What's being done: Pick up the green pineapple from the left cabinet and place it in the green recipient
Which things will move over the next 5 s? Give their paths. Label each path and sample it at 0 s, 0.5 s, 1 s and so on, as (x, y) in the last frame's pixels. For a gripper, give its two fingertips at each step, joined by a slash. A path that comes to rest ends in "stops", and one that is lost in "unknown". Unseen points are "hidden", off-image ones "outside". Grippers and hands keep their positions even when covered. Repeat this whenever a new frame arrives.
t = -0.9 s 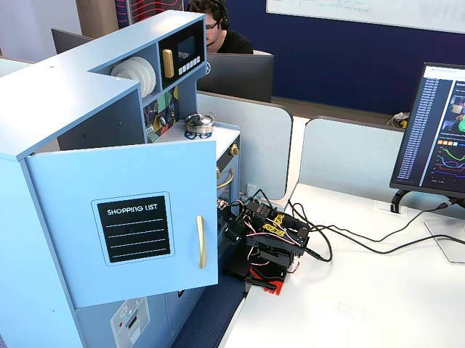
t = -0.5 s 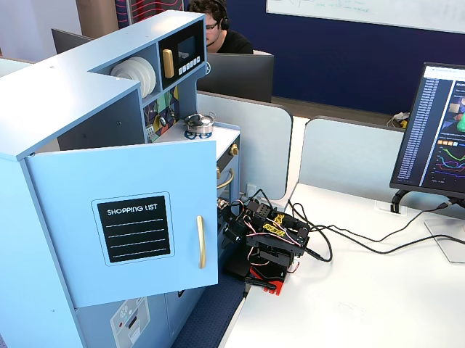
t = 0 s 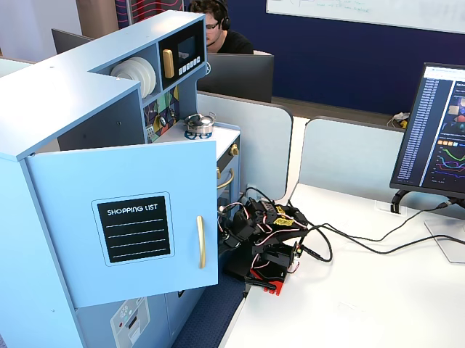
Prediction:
black robot gripper: (199, 255)/(202, 261) (185, 236)/(186, 245) (170, 223)/(170, 235) (157, 217)/(156, 229) (147, 218)/(147, 227) (139, 219)/(139, 226) (180, 221)/(182, 227) (176, 197)/(177, 203) (151, 172)/(151, 181) (149, 174)/(148, 185) (170, 204)/(171, 211)

